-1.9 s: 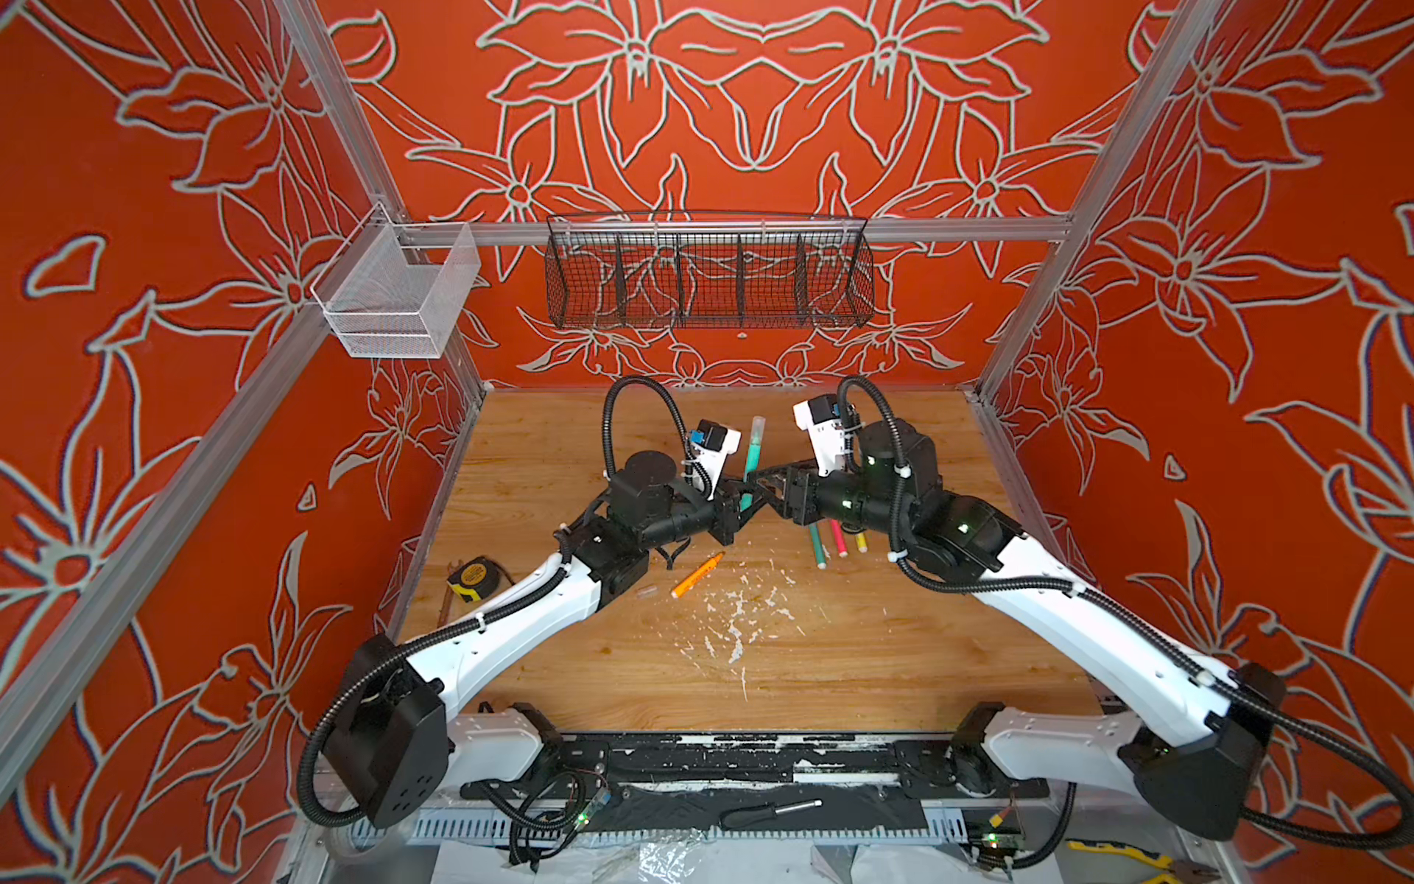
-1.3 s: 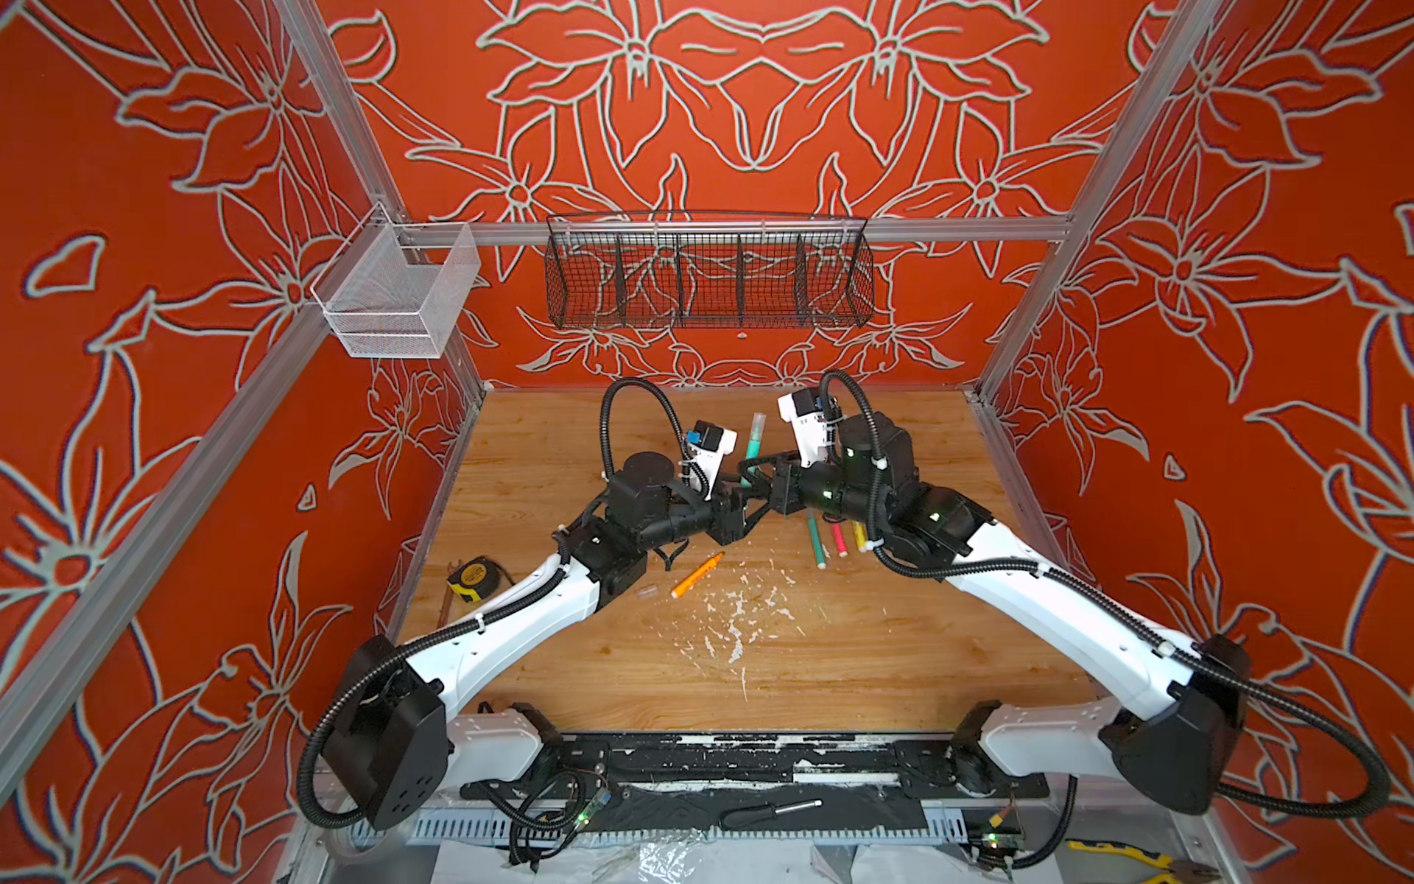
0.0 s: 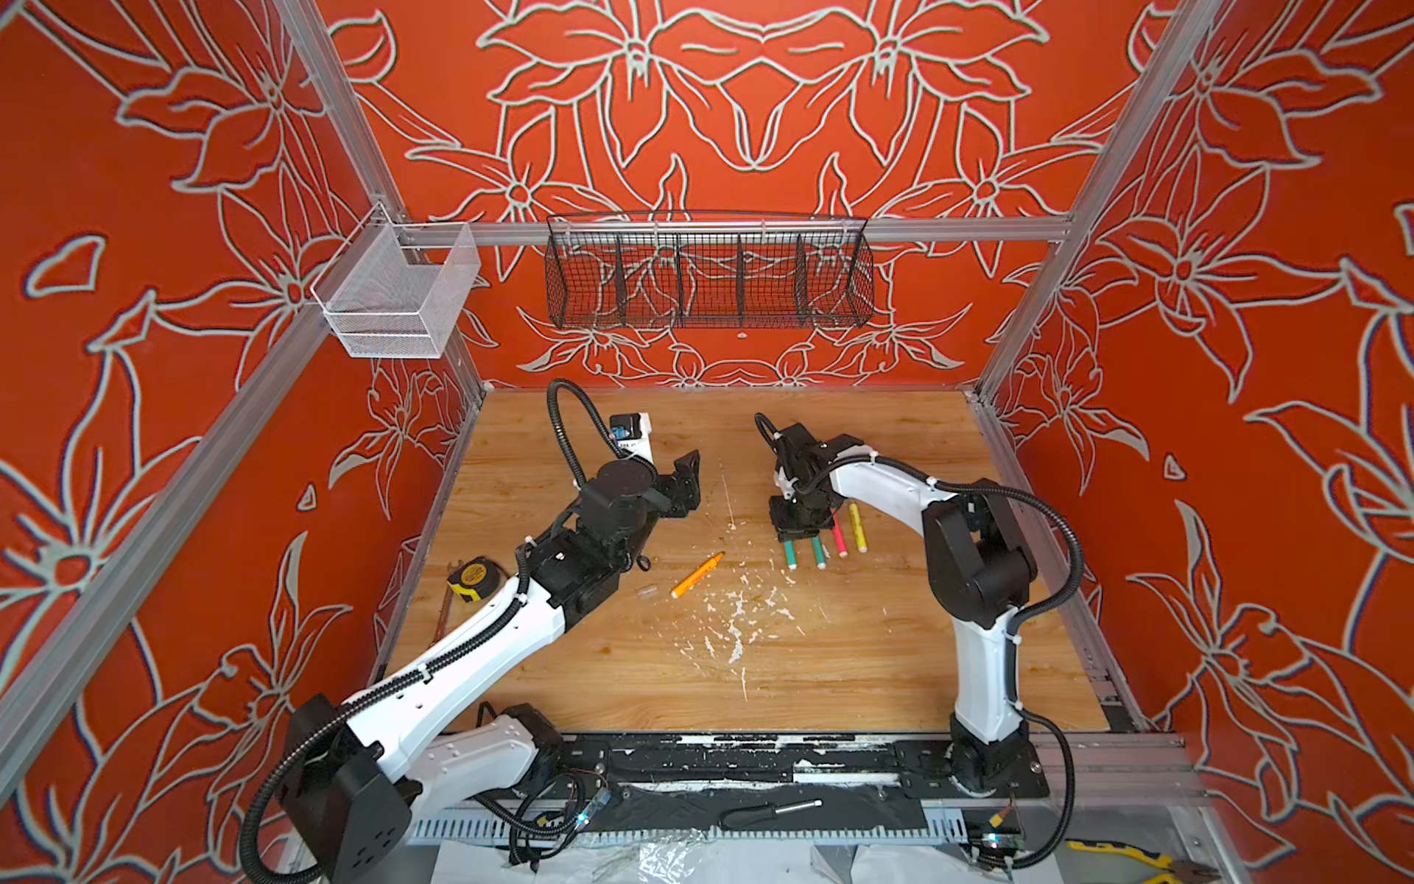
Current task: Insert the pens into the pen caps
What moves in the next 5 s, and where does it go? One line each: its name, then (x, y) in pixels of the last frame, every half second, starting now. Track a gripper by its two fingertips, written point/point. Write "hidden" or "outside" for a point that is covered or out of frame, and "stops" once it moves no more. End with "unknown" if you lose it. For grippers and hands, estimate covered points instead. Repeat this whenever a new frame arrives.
left gripper: (694, 451)/(698, 466) (694, 451)/(698, 466) (694, 451)/(698, 466) (687, 451)/(694, 464) (655, 484)/(661, 499) (582, 523)/(589, 538) (562, 533)/(570, 546) (563, 533)/(572, 546) (580, 515)/(588, 528) (621, 469)/(628, 485) (665, 448)/(672, 463)
right gripper: (778, 533)/(795, 535) (780, 535)/(798, 535) (780, 535)/(800, 535) (775, 499)/(791, 504) (753, 534)/(767, 542) (679, 565)/(694, 575) (640, 584)/(657, 594) (638, 587)/(654, 597) (661, 587)/(674, 596) (711, 586)/(725, 595) (742, 586)/(756, 597)

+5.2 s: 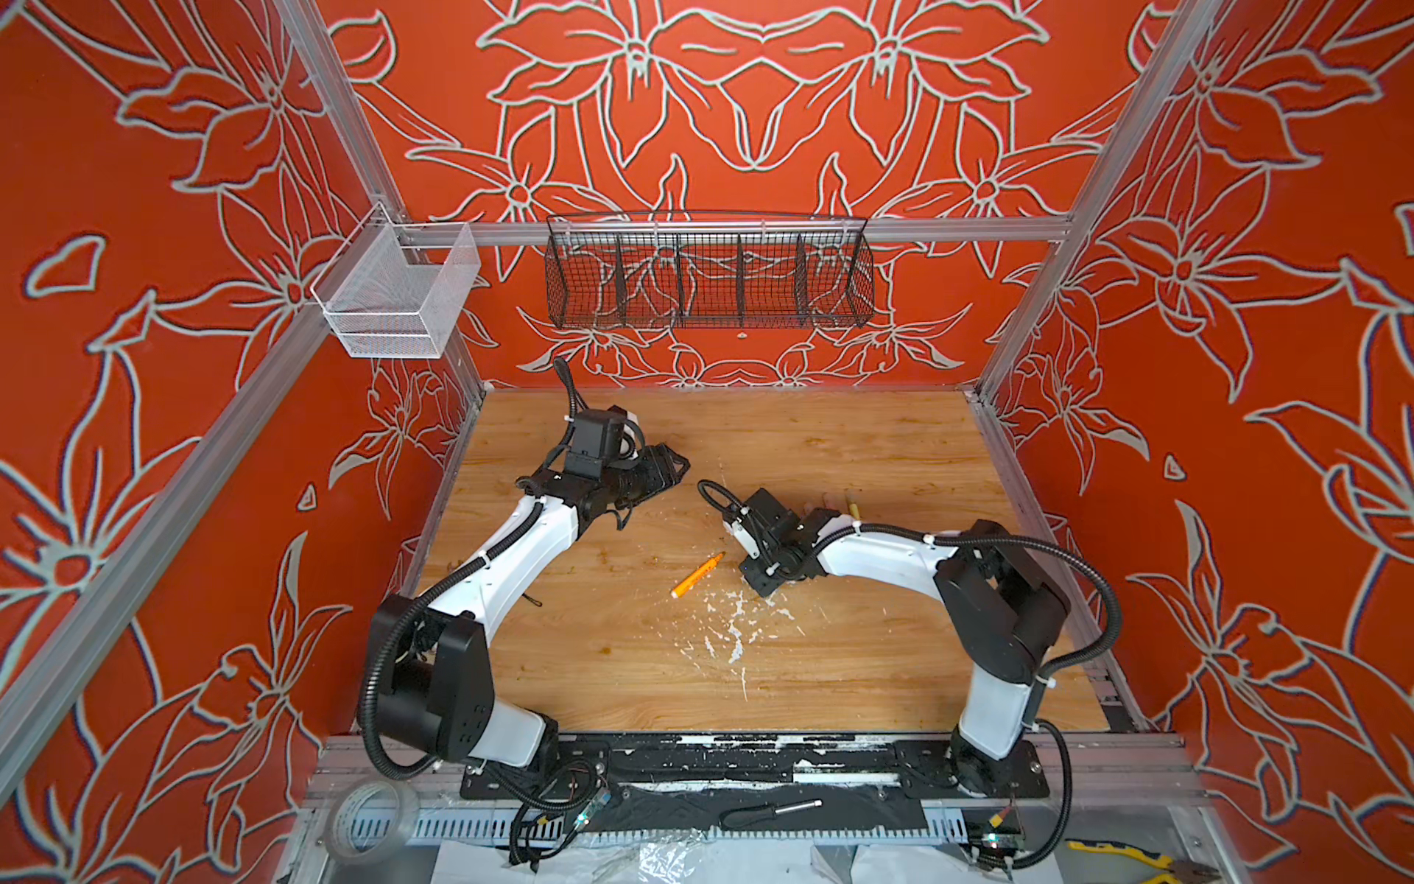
left gripper: (681, 453)/(687, 466) (683, 449)/(689, 462) (683, 449)/(689, 462) (683, 449)/(689, 462) (683, 449)/(689, 462) (682, 449)/(689, 462) (678, 452)/(683, 465) (680, 514)/(691, 519) (685, 569)/(701, 576) (687, 583)/(703, 594) (692, 585)/(707, 596)
right gripper: (749, 581)/(762, 592) (747, 581)/(760, 592) (754, 581)/(767, 592) (759, 579)/(772, 590) (751, 564)/(765, 575) (756, 568)/(769, 579) (759, 570)/(772, 581) (771, 561)/(783, 571) (783, 539)/(791, 549) (788, 526)/(795, 537) (793, 528)/(800, 539)

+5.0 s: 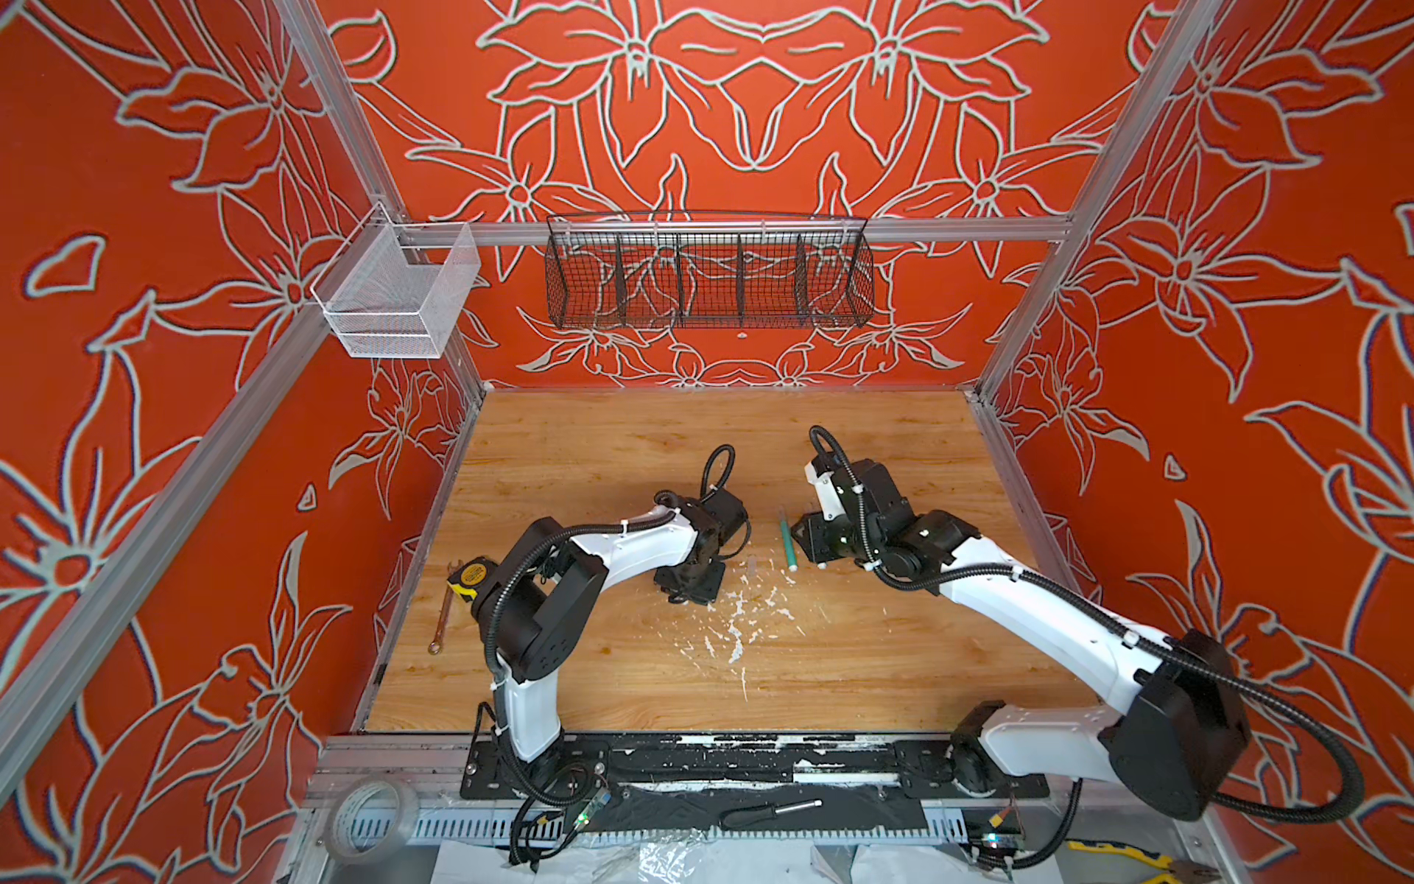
orange pen: hidden hidden (722, 533) (730, 530) (736, 528) (737, 527) (739, 524) (738, 521) (727, 499) (704, 486) (691, 480)
left gripper: (692, 586)/(707, 597) (696, 583)/(709, 592) (716, 539)/(727, 546) (722, 542)/(734, 549) (728, 544)/(740, 552) (730, 544)/(745, 555) (730, 540)/(747, 549) (729, 537)/(745, 545) (717, 518)/(733, 524) (695, 504)/(712, 507) (682, 498)/(702, 500)
right gripper: (793, 528)/(800, 539) (795, 526)/(802, 537) (767, 522)/(771, 530) (749, 519)/(754, 529) (737, 517)/(742, 528) (736, 516)/(740, 527) (735, 513)/(739, 524) (734, 513)/(738, 522) (764, 494)/(768, 503) (764, 527)/(772, 538) (739, 550)/(750, 558)

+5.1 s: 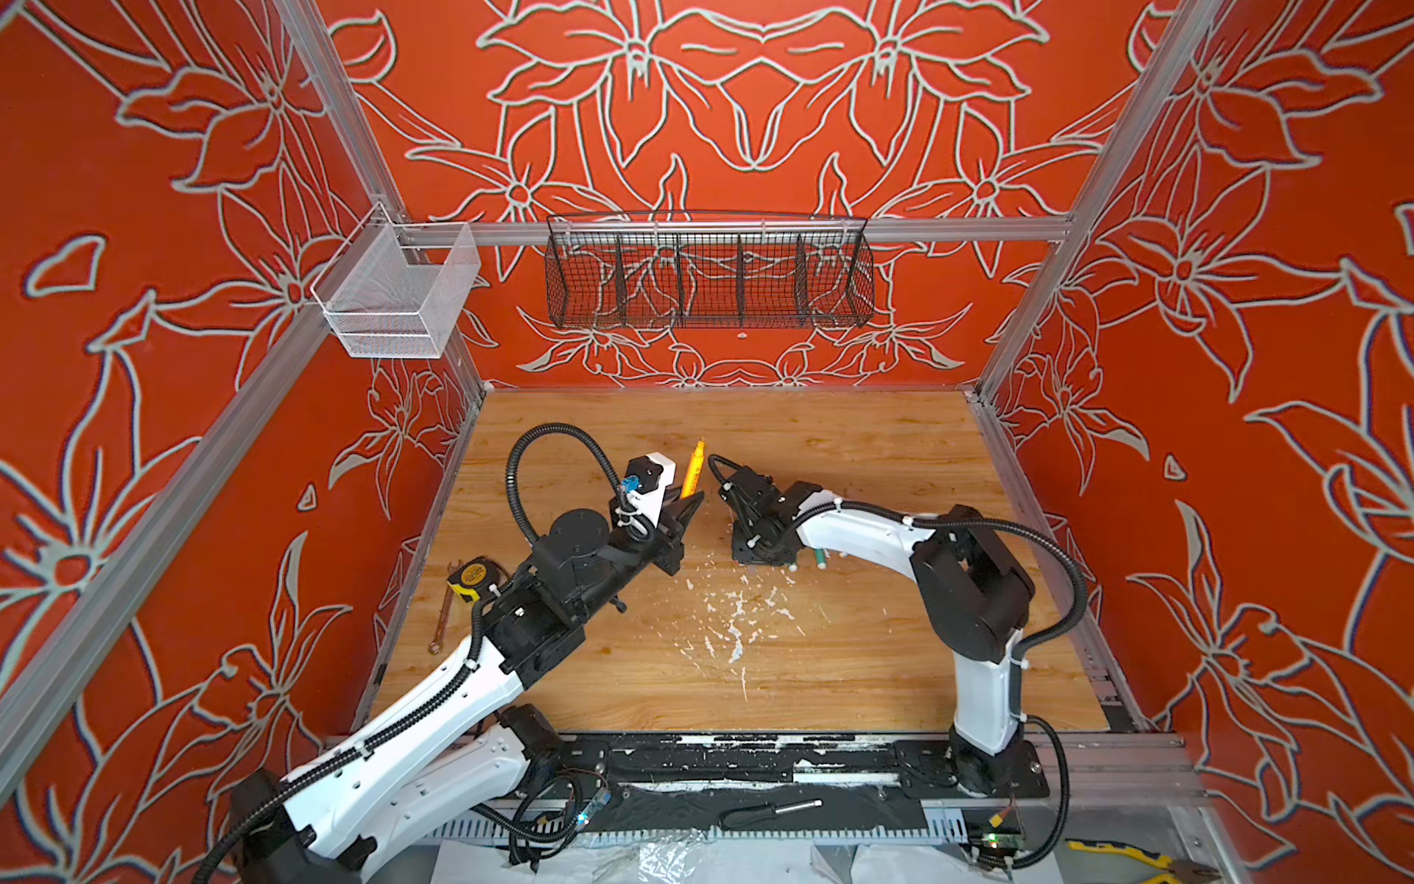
orange pen: (689, 480) (687, 477) (687, 477) (687, 477) (687, 477) (695, 479) (707, 484) (718, 488) stops
clear pen cap: hidden hidden hidden hidden hidden hidden (767, 473) (753, 442) (747, 431) (741, 432) (736, 440)
left gripper: (681, 497)/(700, 499) (678, 495)/(698, 497) (678, 495)/(698, 497) (678, 495)/(698, 497) (678, 495)/(698, 497) (688, 496)/(706, 499) (698, 502)/(718, 504) (709, 508)/(727, 511) stops
right gripper: (736, 552)/(747, 559) (734, 561)/(747, 567) (729, 561)/(743, 568) (725, 568)/(738, 574) (725, 570)/(738, 577) (742, 530)/(751, 538) (760, 475)/(769, 482) (747, 446)/(756, 451) (740, 431)/(749, 438) (734, 434)/(743, 438) (729, 442)/(738, 446)

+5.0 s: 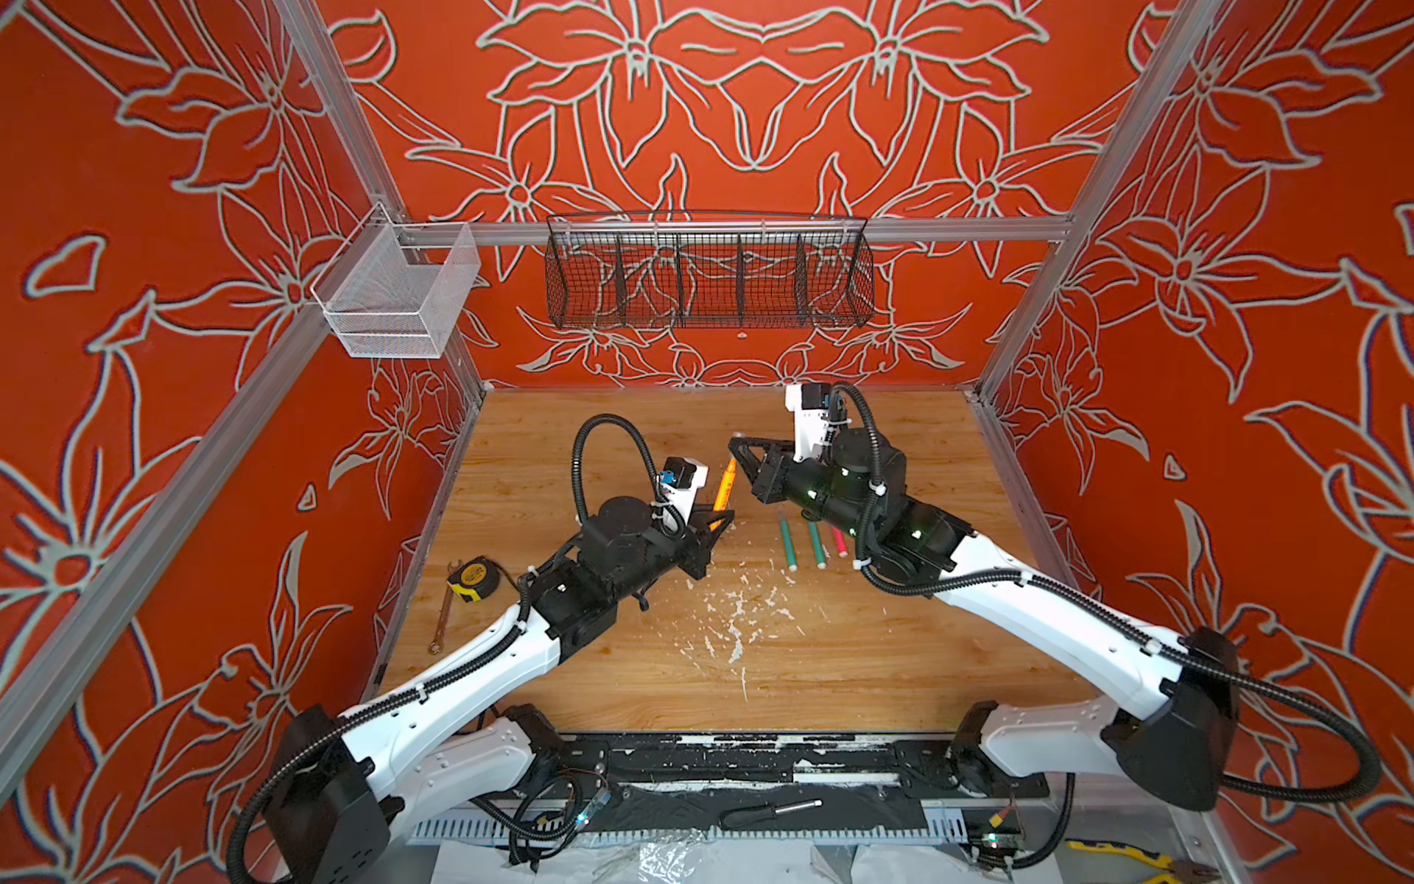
right gripper: (729, 442)/(738, 446) (724, 448)/(735, 451) (721, 457)/(732, 458) (718, 462)/(730, 462) (724, 476)/(735, 472) (756, 467)/(767, 463) (764, 434)/(774, 428) (758, 431)/(768, 425) (749, 441)/(760, 437) stops

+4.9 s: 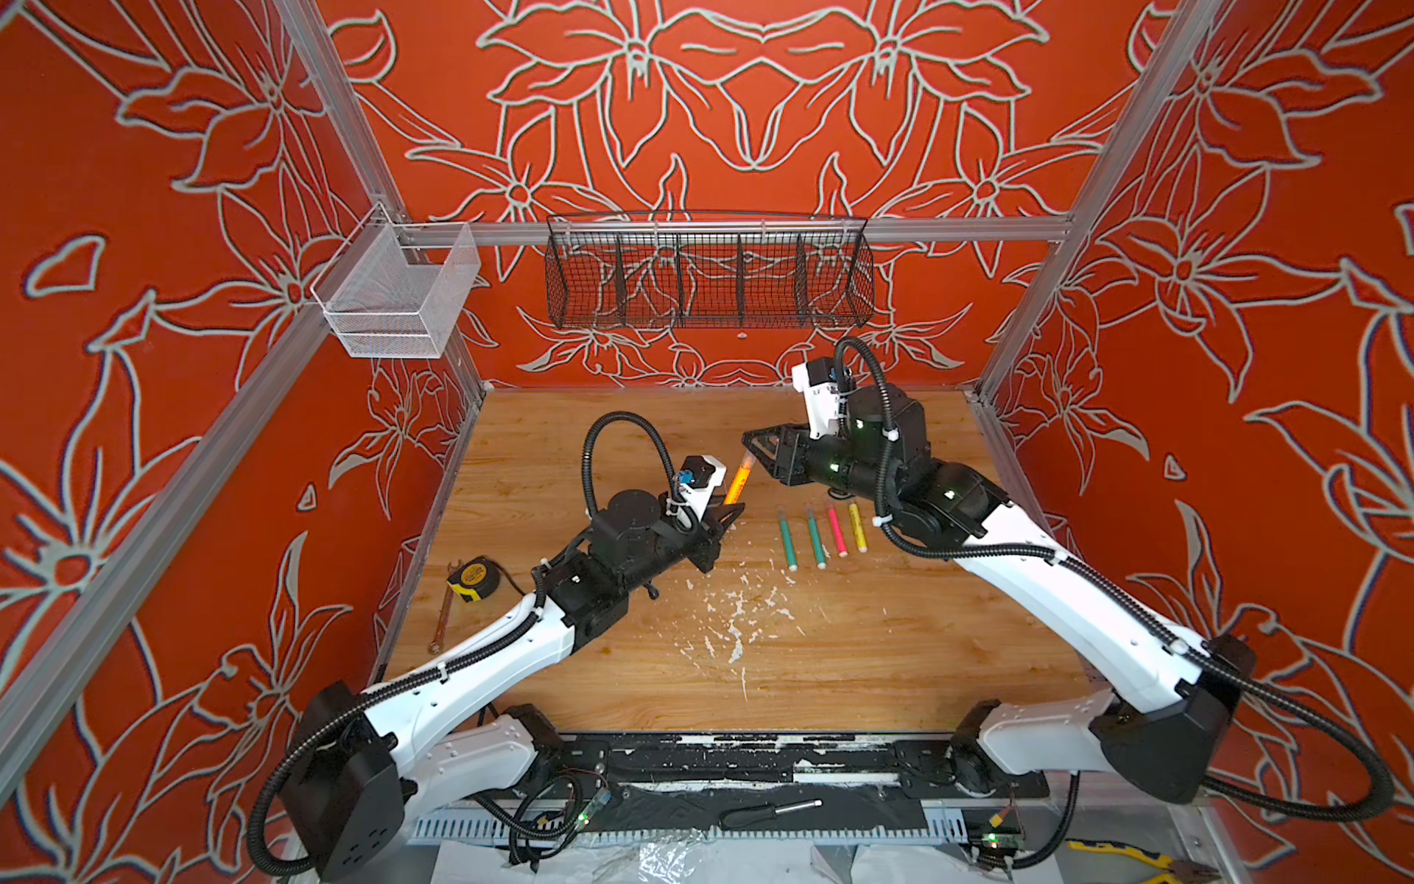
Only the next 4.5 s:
orange pen: (736, 484) (734, 486) (731, 488) (737, 486) (742, 485) (745, 488) (748, 485) (737, 477) (723, 467) (708, 458)
clear pen cap: (749, 455) (747, 457) (742, 462) hidden hidden hidden hidden hidden hidden (700, 415)
left gripper: (722, 504)/(740, 508) (720, 506)/(740, 511) (720, 508)/(738, 515) (726, 506)/(743, 512) (731, 505)/(749, 511) (735, 506)/(755, 513) (739, 501)/(759, 509) (729, 482)/(748, 489) (715, 461)/(734, 464) (701, 439)/(719, 439)
right gripper: (742, 440)/(753, 435) (738, 446)/(749, 442) (731, 449)/(745, 446) (737, 447)/(749, 446) (742, 448)/(753, 448) (746, 453)/(757, 453) (750, 455)/(761, 455) (742, 471)/(754, 468) (730, 490)/(743, 483) (719, 509)/(732, 498)

